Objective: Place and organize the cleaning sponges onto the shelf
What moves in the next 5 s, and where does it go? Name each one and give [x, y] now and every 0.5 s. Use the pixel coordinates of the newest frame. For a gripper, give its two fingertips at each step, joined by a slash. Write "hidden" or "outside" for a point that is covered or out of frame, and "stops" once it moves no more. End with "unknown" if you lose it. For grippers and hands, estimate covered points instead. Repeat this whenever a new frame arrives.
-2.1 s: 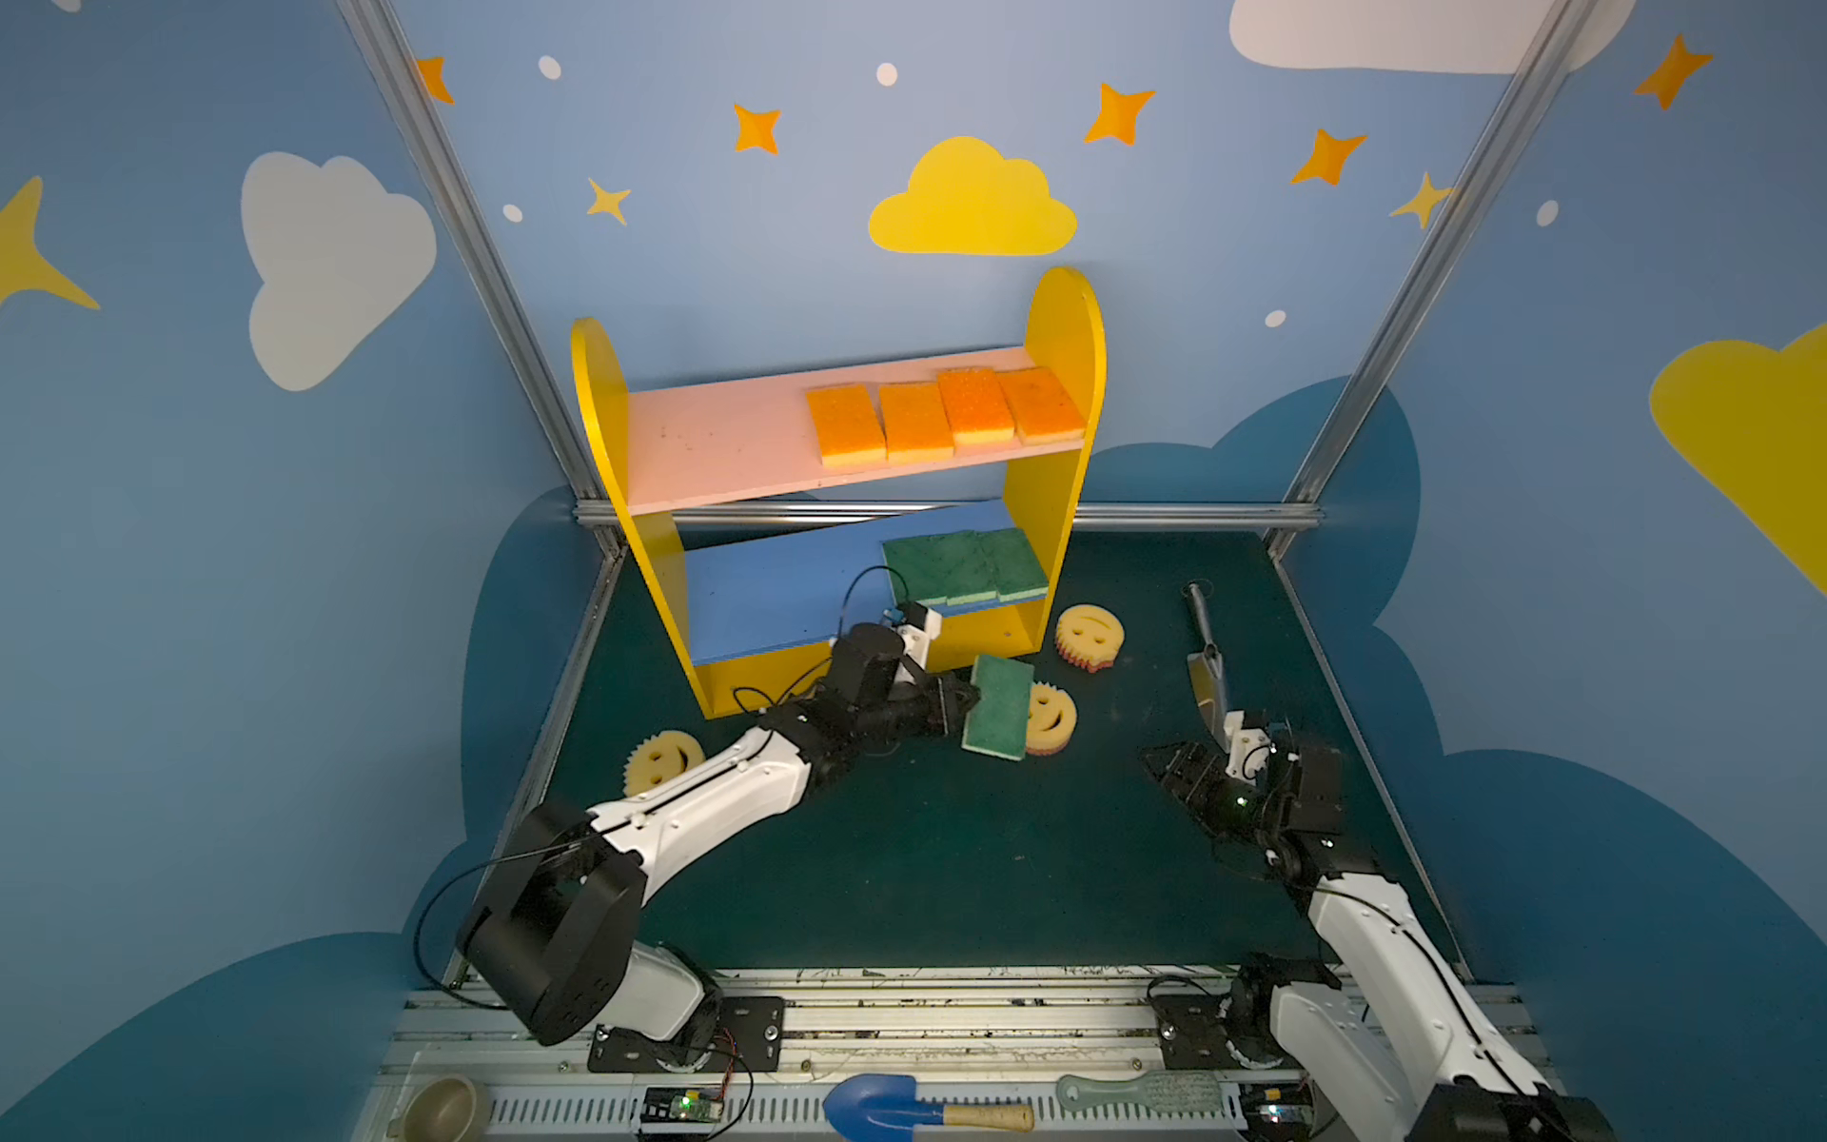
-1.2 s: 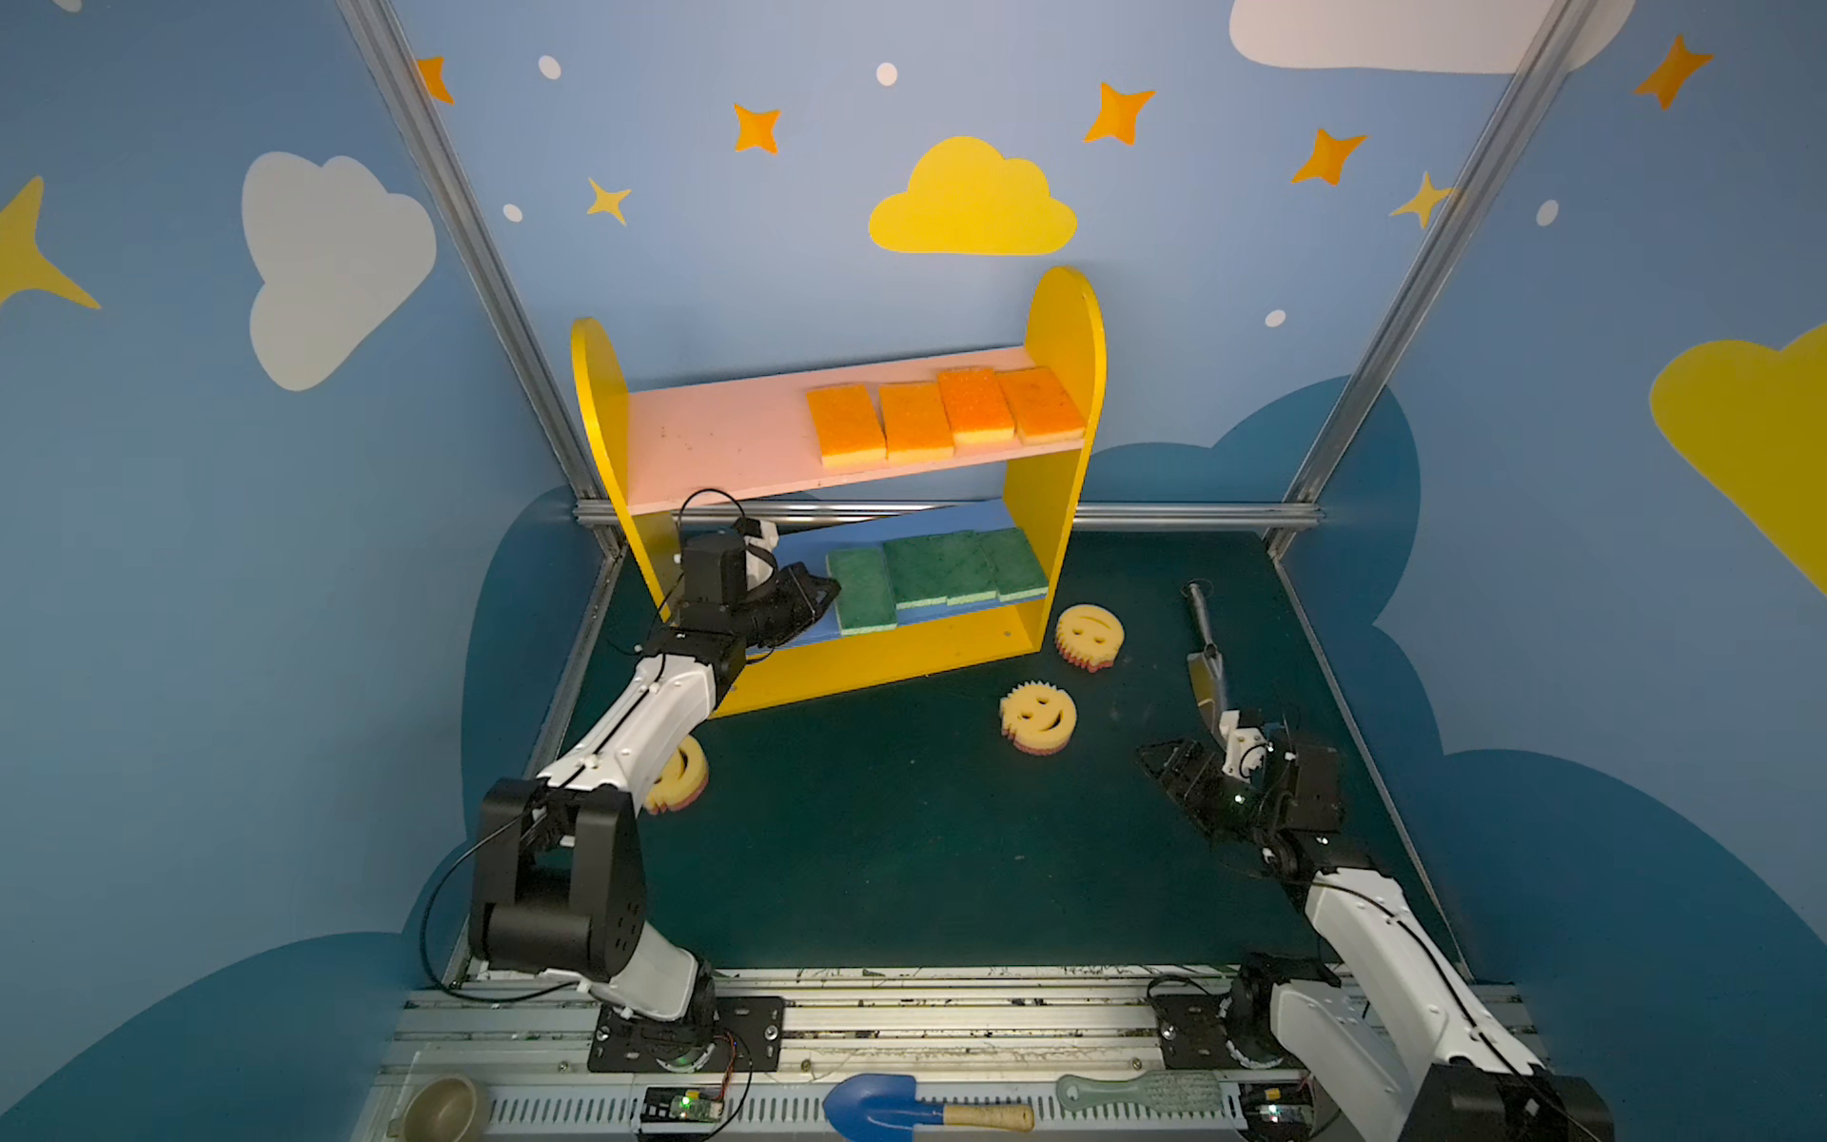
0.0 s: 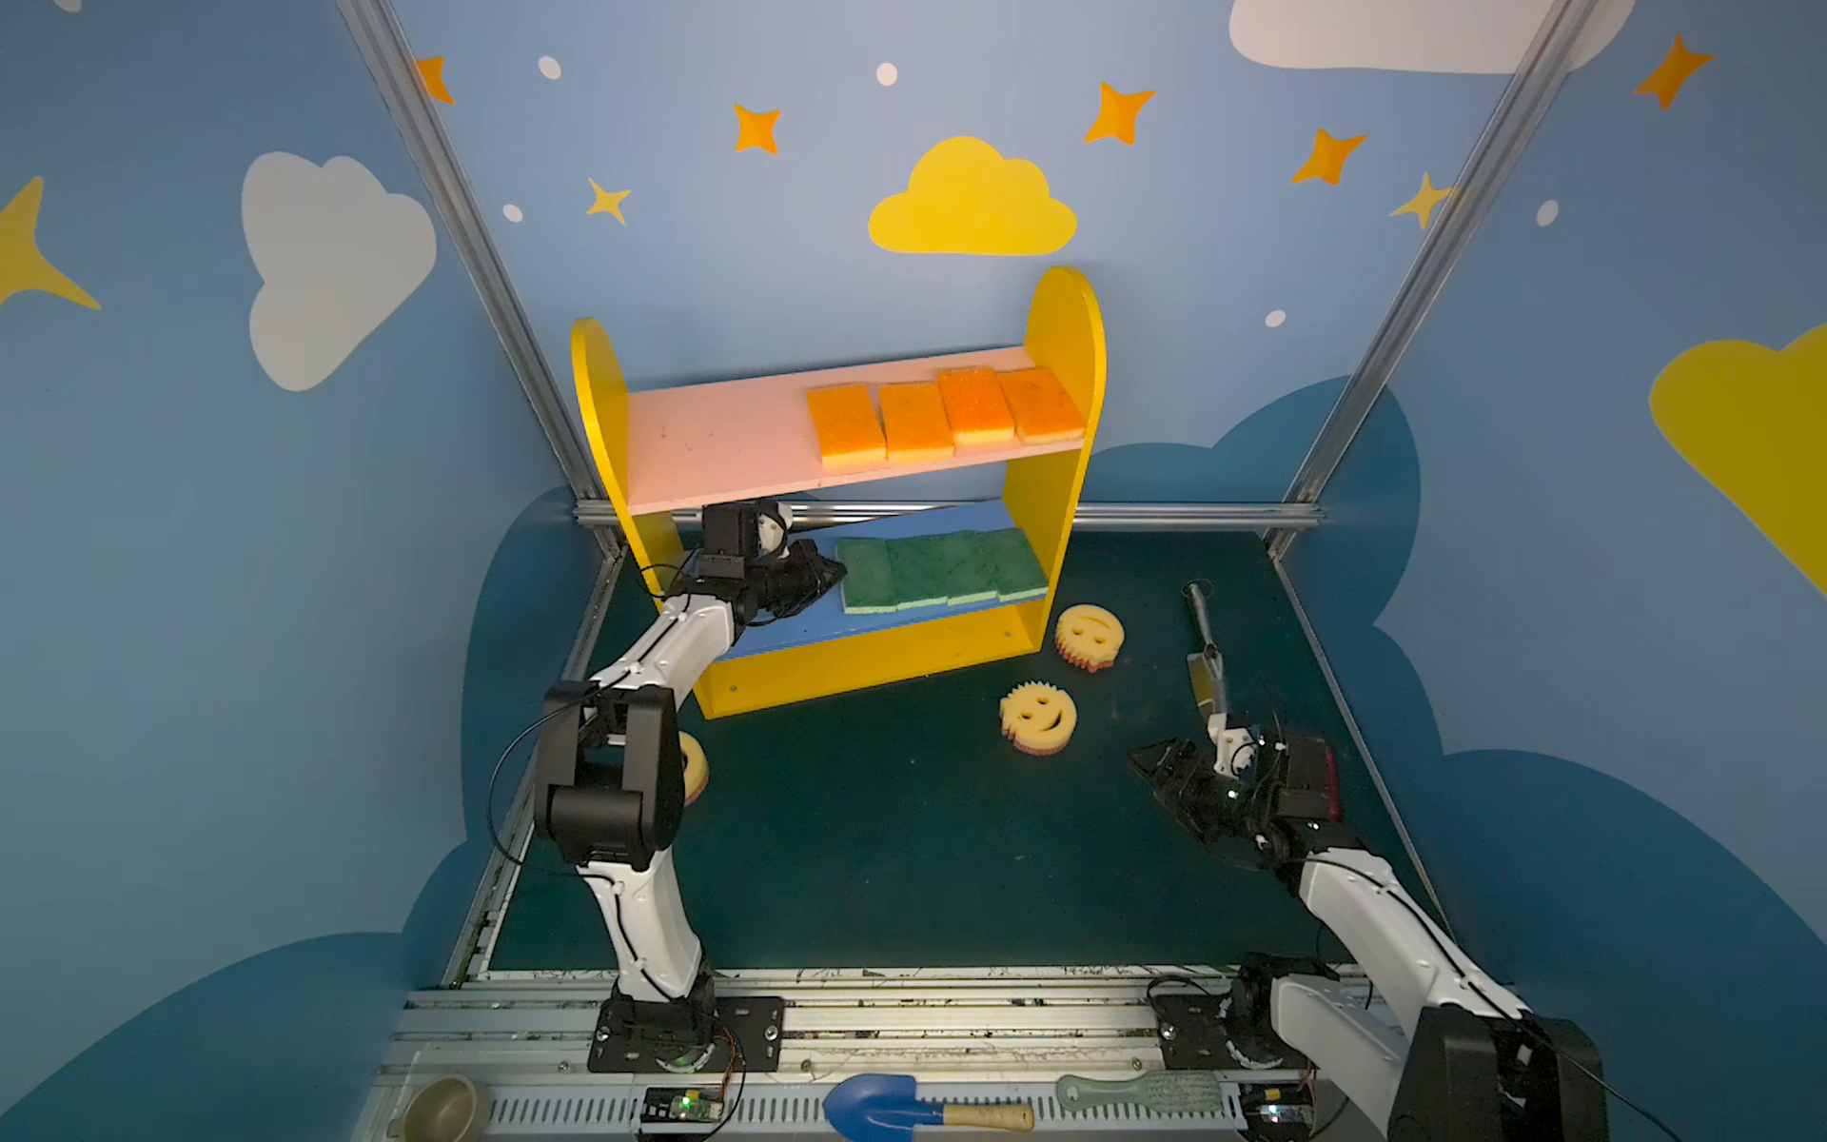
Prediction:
round smiley sponge: [1039, 717] [1039, 717] [1039, 717] [1039, 717] [1038, 717] [1034, 712] [1025, 699] [1011, 676] [999, 651] stops
robot's left gripper: [840, 570]/[842, 568] [825, 584]/[854, 561] [821, 610]/[866, 583] [889, 684]/[919, 681] [901, 759]/[928, 757] [888, 758]/[928, 757] [867, 753]/[910, 753] [849, 766]/[893, 767] [843, 780]/[888, 781] stops
robot's right gripper: [1129, 754]/[1156, 791] [1129, 753]/[1156, 790] [1130, 753]/[1156, 784] [1100, 737]/[1133, 766] [1061, 713]/[1091, 737] [1057, 713]/[1075, 728] [1045, 712]/[1050, 716] [1034, 694]/[1039, 699] [1024, 660]/[1034, 673] [1003, 644]/[1031, 676] [1012, 649]/[1039, 675]

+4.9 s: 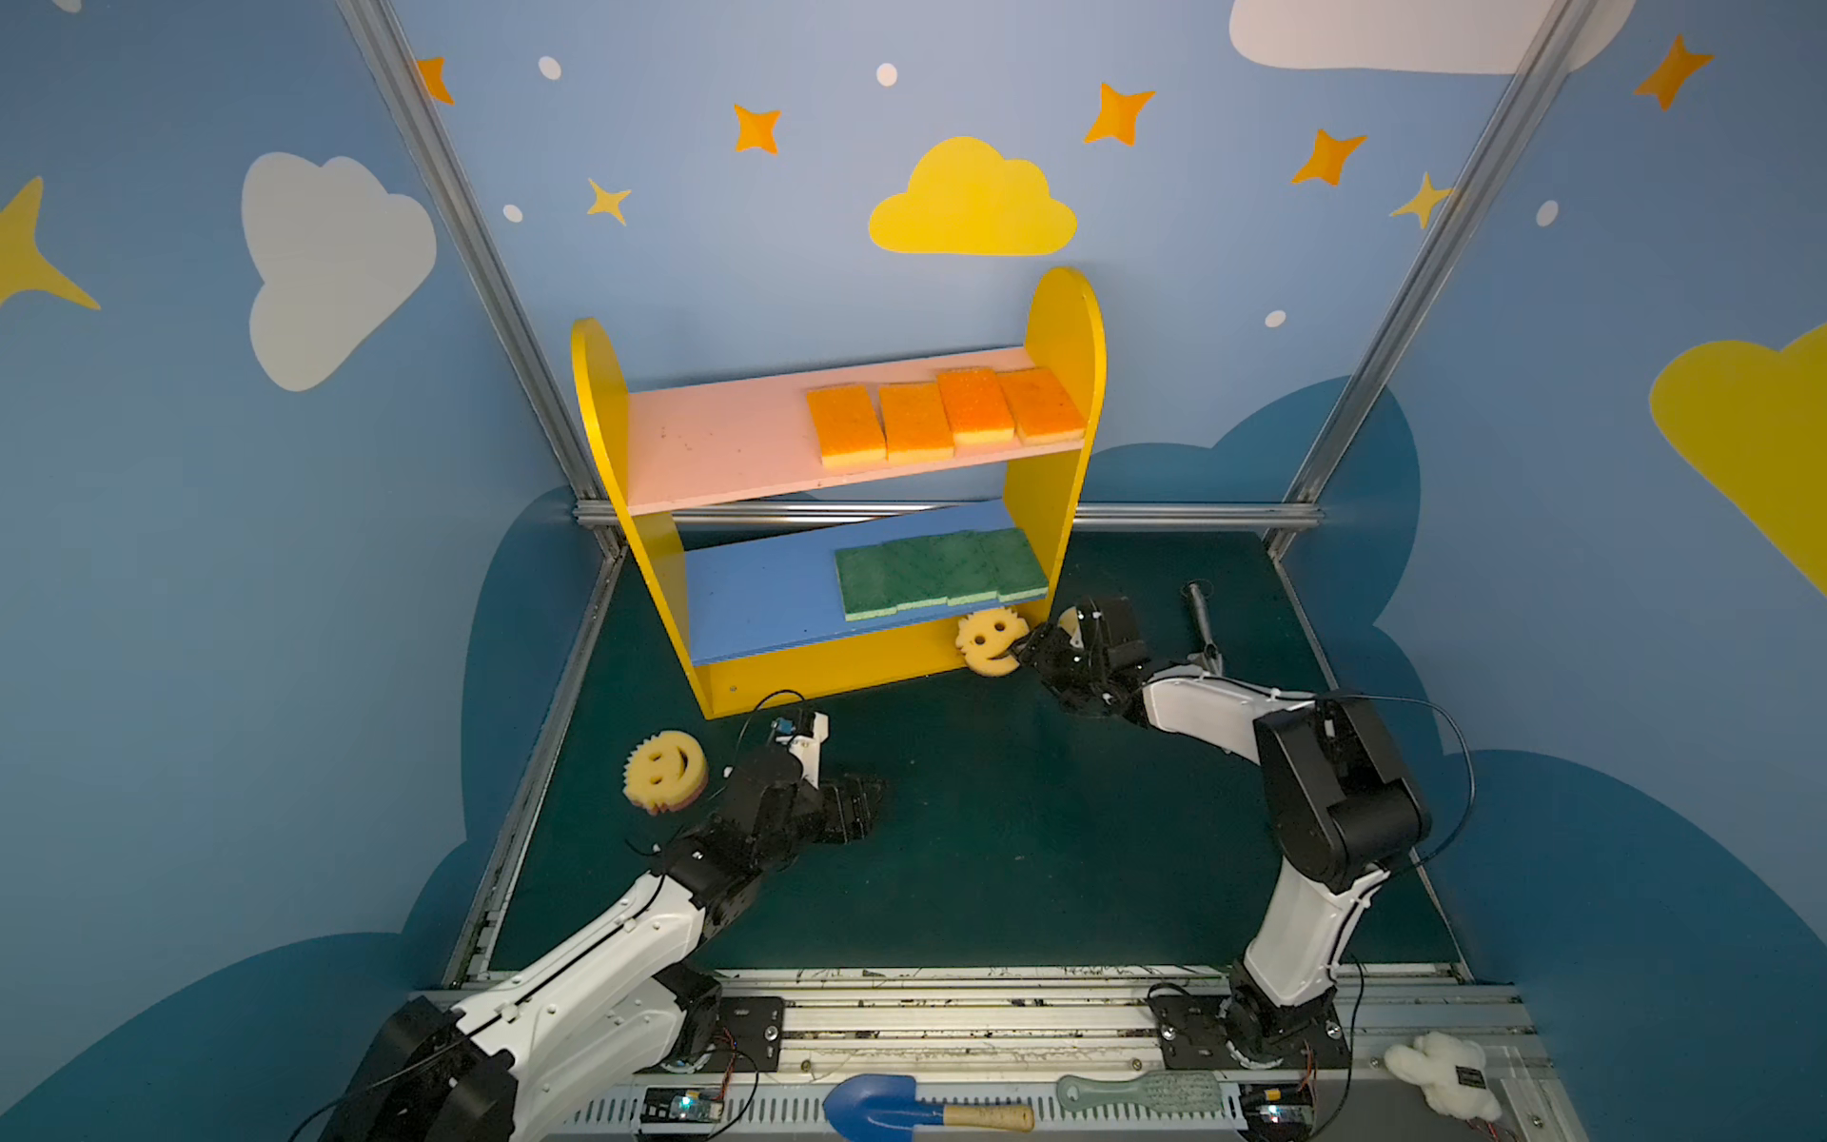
round smiley sponge: [991, 640] [988, 651] [985, 682] [972, 705] [971, 718] [968, 740] [941, 754] [916, 768] [917, 768] [920, 765] [930, 758]
robot's left gripper: [839, 785]/[884, 785] [837, 789]/[882, 789] [866, 787]/[896, 786] [902, 766]/[938, 765] [927, 722]/[961, 724] [947, 710]/[963, 710] [949, 714]/[968, 712] [918, 717]/[950, 711] [875, 762]/[915, 750] [885, 773]/[913, 763] [905, 765]/[913, 762]
robot's right gripper: [1011, 648]/[1041, 676] [1006, 658]/[1038, 688] [1004, 688]/[1038, 712] [994, 710]/[1021, 729] [991, 722]/[1014, 738] [990, 731]/[1012, 747] [991, 743]/[1015, 760] [993, 753]/[1023, 771] [973, 751]/[1002, 768] [943, 753]/[968, 768] [938, 748]/[964, 764]

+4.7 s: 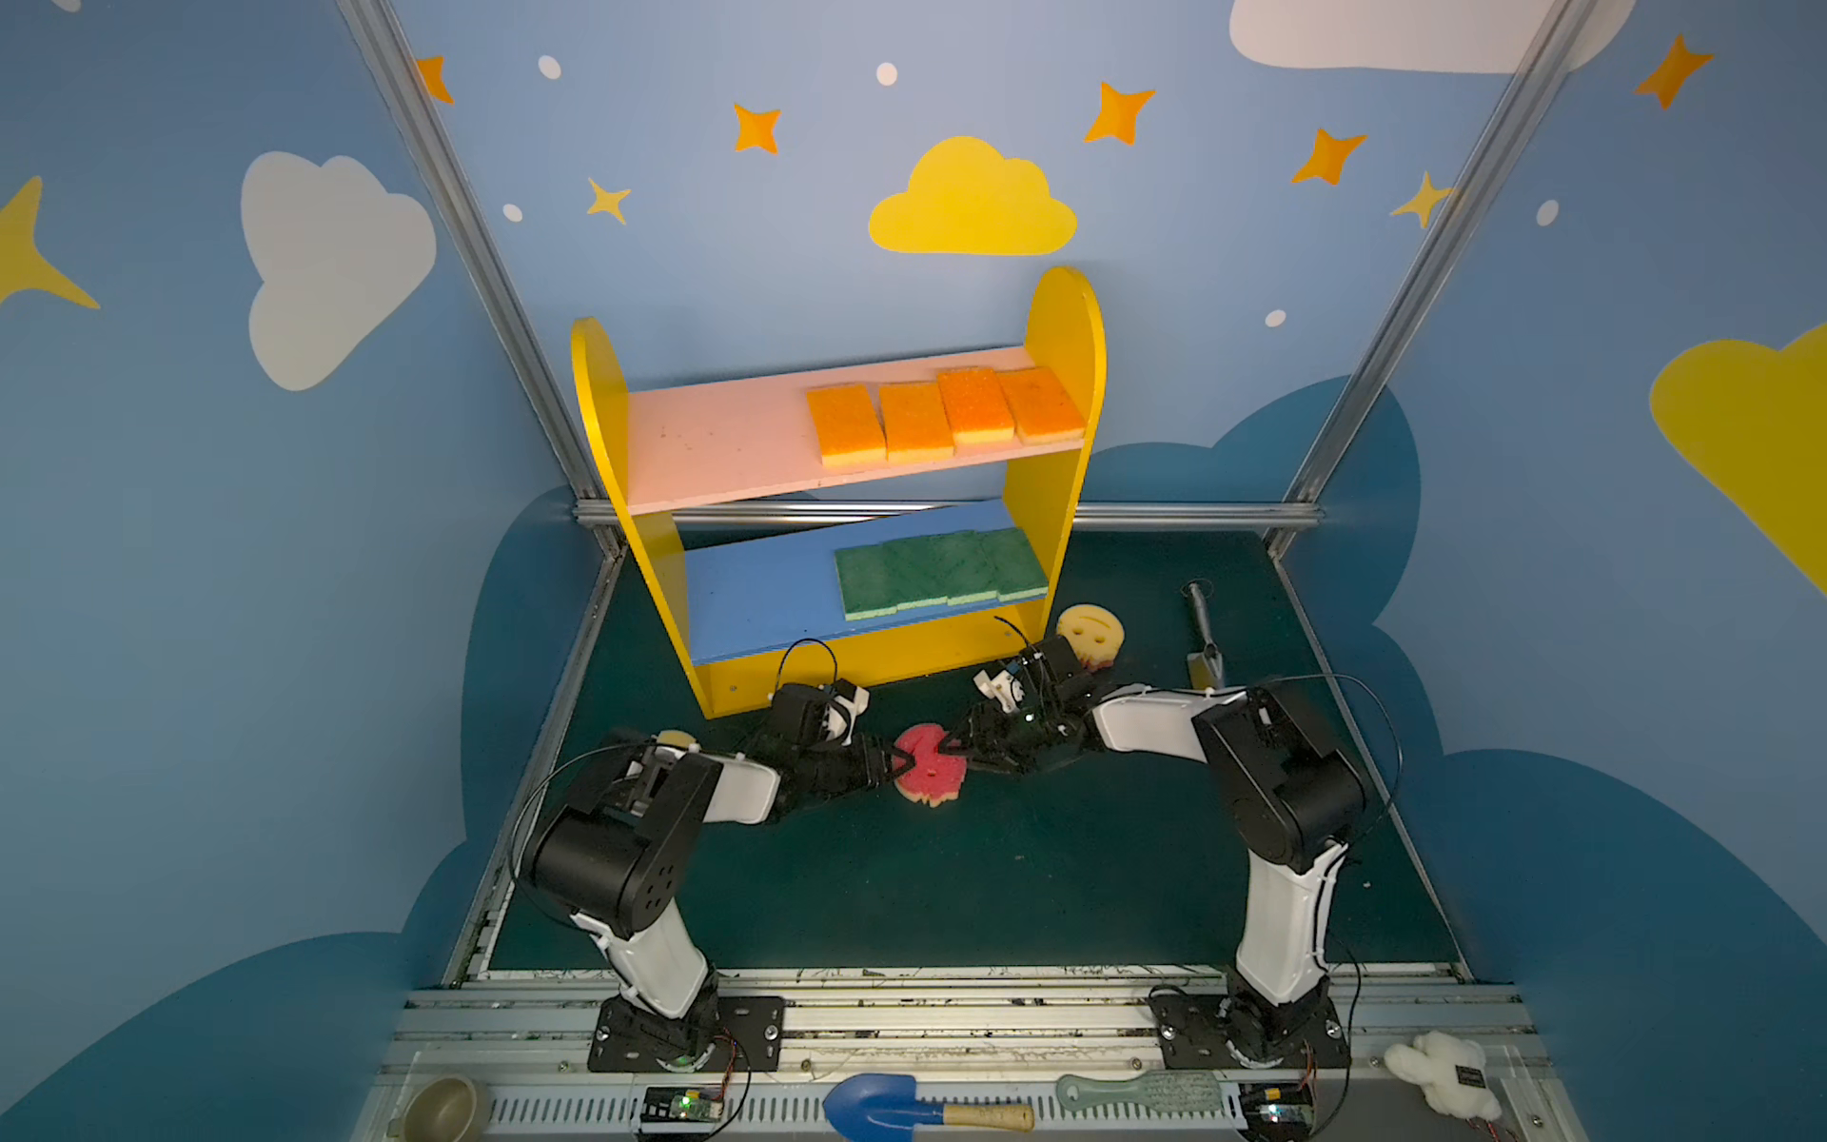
round smiley sponge: [928, 762] [932, 756] [937, 749] [939, 744] [939, 743] [947, 733] [947, 717] [941, 720] stops
robot's left gripper: [895, 771]/[912, 765] [905, 764]/[913, 761] [909, 750]/[914, 747] [904, 748]/[925, 733] [899, 748]/[920, 731] [920, 738]/[927, 733] [917, 706]/[931, 708] [926, 717]/[942, 732] [954, 733]/[992, 789] [944, 749]/[1003, 793] [881, 787]/[928, 792]
robot's right gripper: [939, 749]/[962, 764] [940, 740]/[970, 758] [955, 730]/[982, 750] [957, 732]/[960, 735] [960, 727]/[964, 731] [954, 717]/[965, 734] [1012, 691]/[1032, 712] [1053, 708]/[1076, 733] [1064, 703]/[1086, 729] [1047, 709]/[1071, 734] [983, 734]/[1002, 748]

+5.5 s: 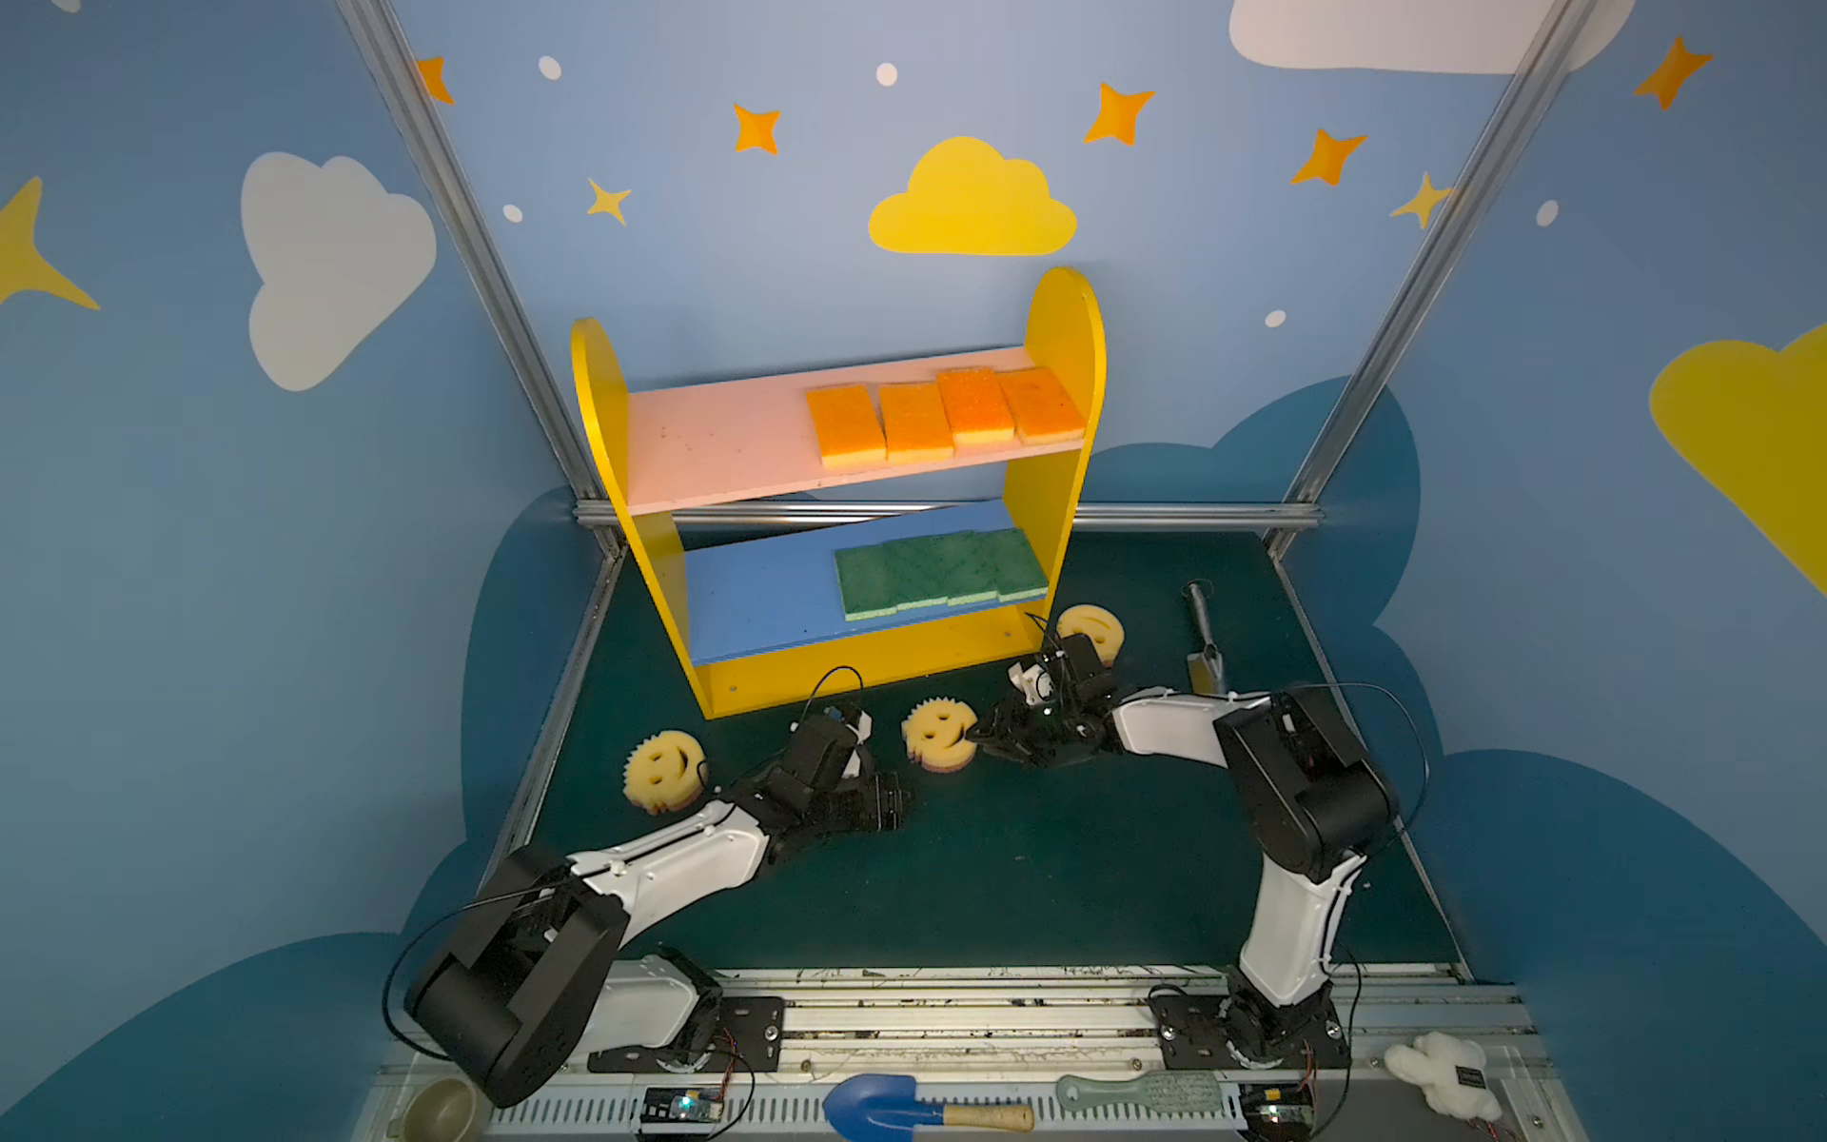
round smiley sponge: [942, 734] [936, 723] [955, 705] [993, 666] [991, 644] [988, 621] stops
robot's left gripper: [867, 797]/[913, 795] [862, 798]/[907, 795] [863, 799]/[907, 795] [867, 801]/[910, 797] [860, 808]/[907, 805] [853, 804]/[899, 800] [853, 802]/[898, 797] [836, 795]/[893, 789] [837, 771]/[895, 762] [858, 742]/[913, 730] [869, 737]/[919, 721]
robot's right gripper: [966, 736]/[983, 748] [965, 728]/[968, 731] [987, 710]/[988, 711] [1024, 679]/[1025, 680] [1023, 656]/[1023, 657] [1006, 624]/[1007, 625] [999, 617]/[1008, 639] [1004, 635]/[1017, 661] [1099, 642]/[1114, 666] [1122, 654]/[1133, 677] [1110, 646]/[1118, 663]

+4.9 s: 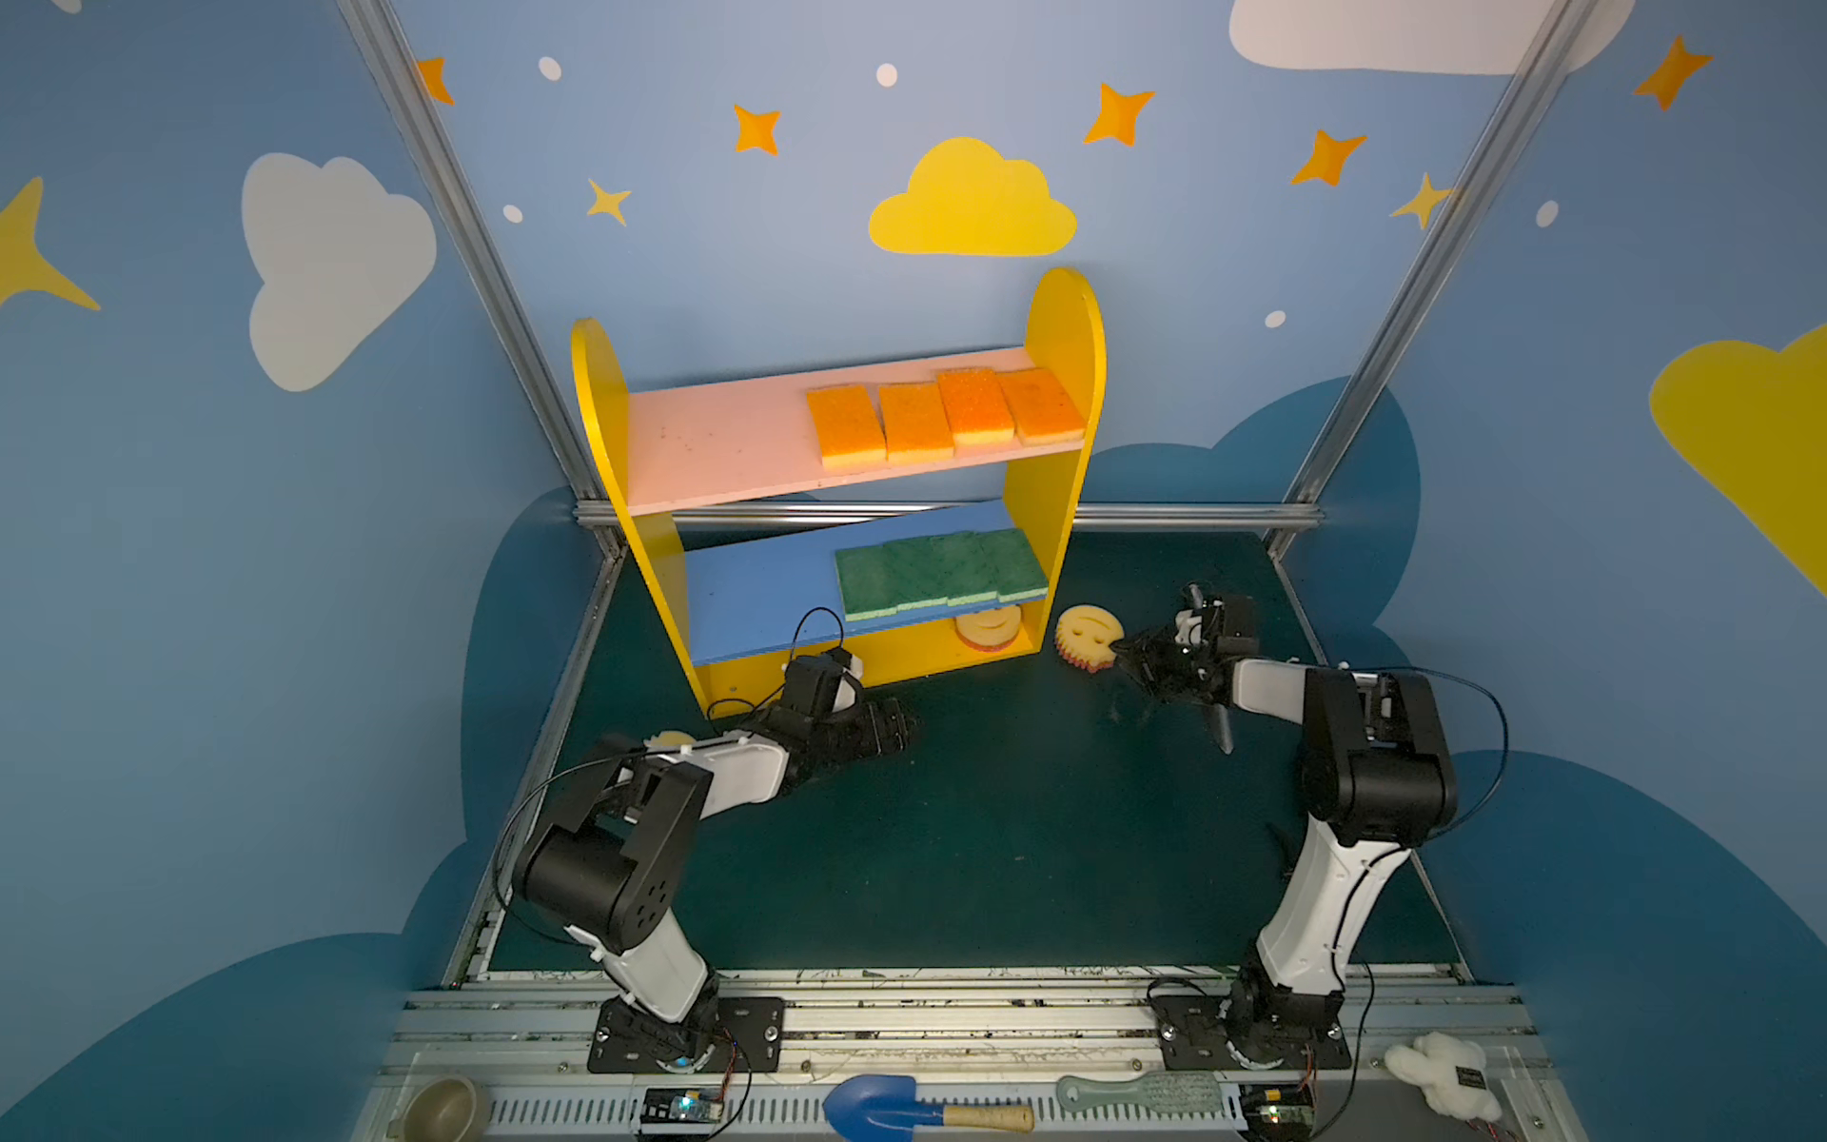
round smiley sponge: [1088, 637] [1091, 631] [1088, 640] [1032, 645] [976, 651] [943, 646] [926, 633] stops
robot's left gripper: [868, 738]/[919, 722] [870, 735]/[919, 719] [863, 729]/[913, 715] [832, 757]/[884, 745] [799, 794]/[853, 778] [783, 806]/[836, 785] stops
robot's right gripper: [1112, 645]/[1120, 663] [1110, 648]/[1111, 651] [1107, 654]/[1107, 655] [1078, 668]/[1079, 669] [1004, 685]/[1005, 686] [948, 650]/[949, 651] [942, 644]/[943, 645] [941, 648]/[942, 649] [945, 656]/[945, 658] [936, 643]/[937, 644] [925, 634]/[935, 651]

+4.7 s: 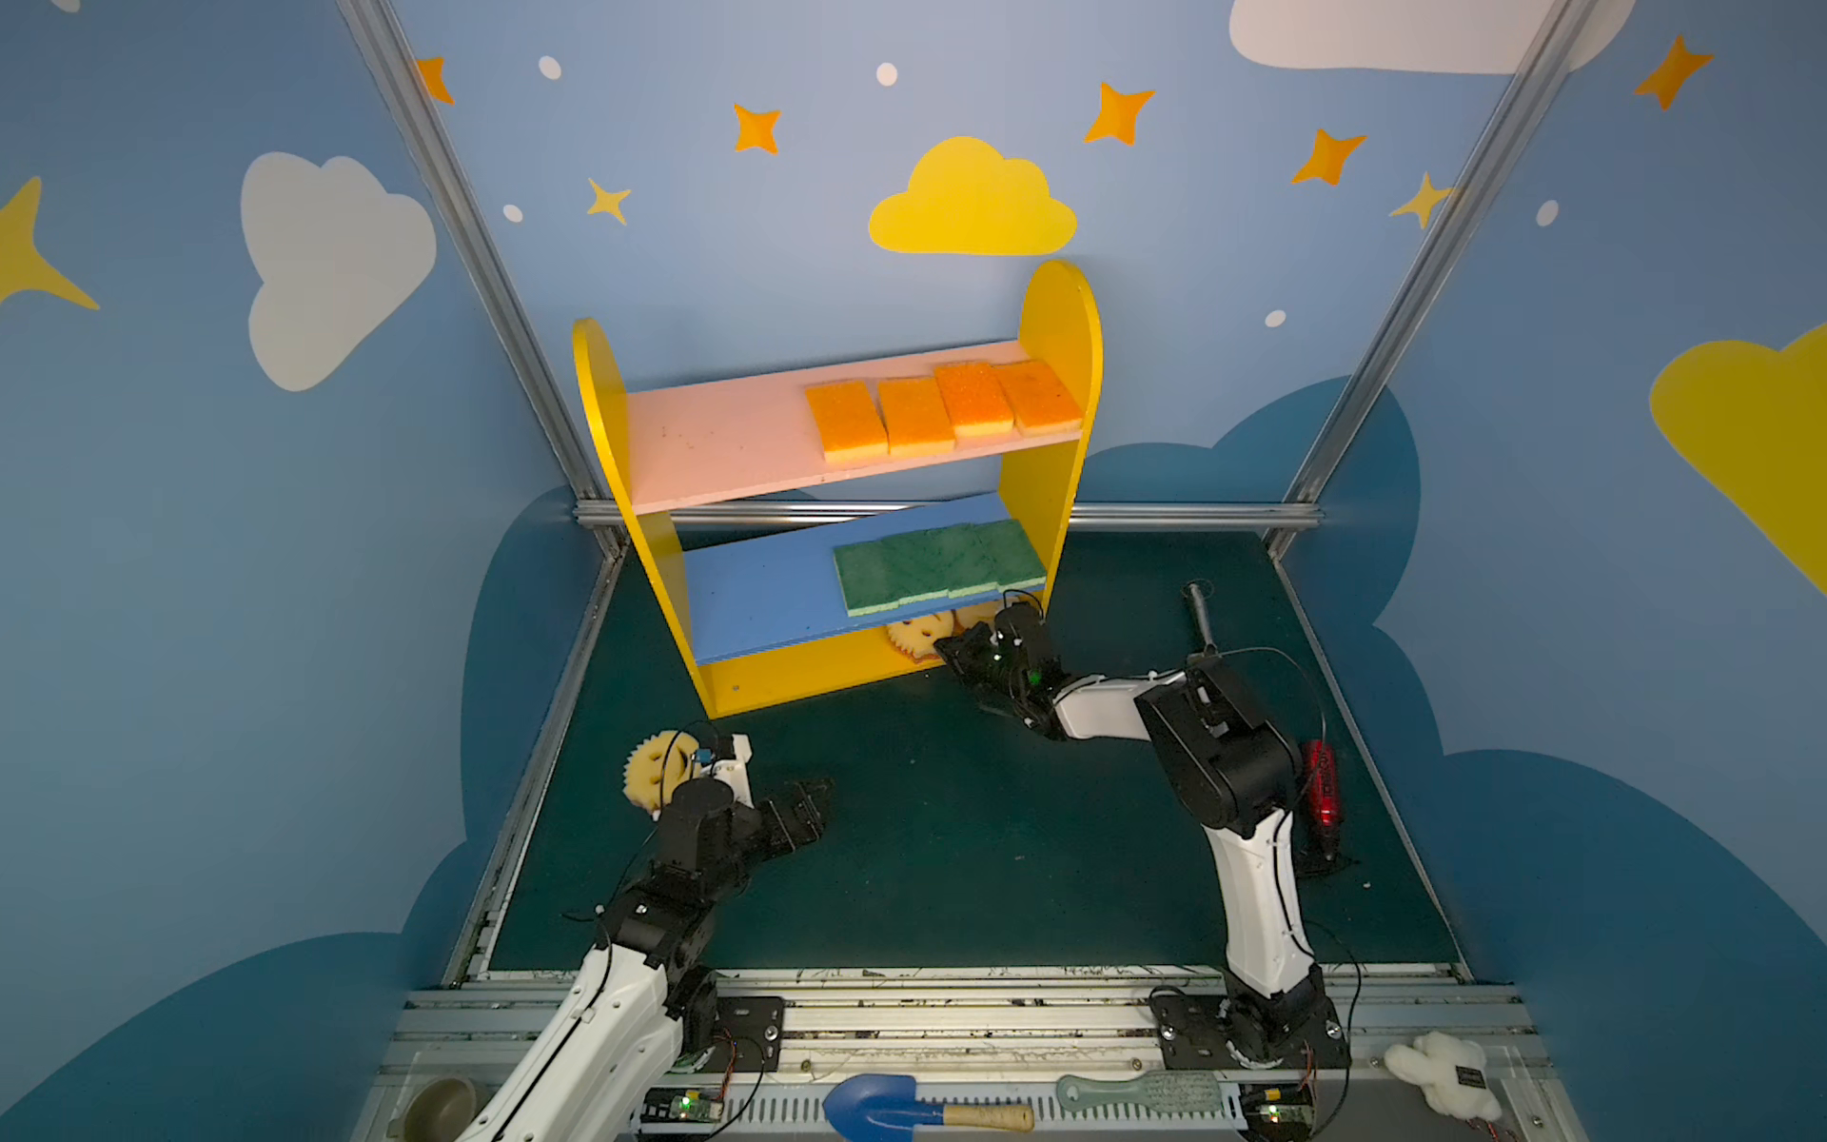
round smiley sponge: [665, 771] [665, 771] [665, 771] [665, 771] [665, 771] [670, 773] [744, 810] [774, 822] [788, 826] [802, 830] [815, 816]
robot's left gripper: [777, 803]/[830, 784] [765, 811]/[818, 787] [721, 774]/[760, 748] [663, 763]/[678, 746] [605, 748]/[614, 739] [618, 757]/[627, 748] [712, 782]/[720, 774] [784, 759]/[803, 743] [773, 782]/[807, 760] [753, 781]/[797, 755] [734, 792]/[780, 766]
robot's right gripper: [937, 641]/[939, 645] [931, 648]/[943, 668] [957, 657]/[971, 676] [957, 680]/[966, 700] [972, 669]/[978, 689] [975, 668]/[981, 688] [981, 663]/[988, 683] [958, 733]/[976, 749] [883, 803]/[910, 810] [825, 804]/[850, 807] [830, 806]/[831, 807]

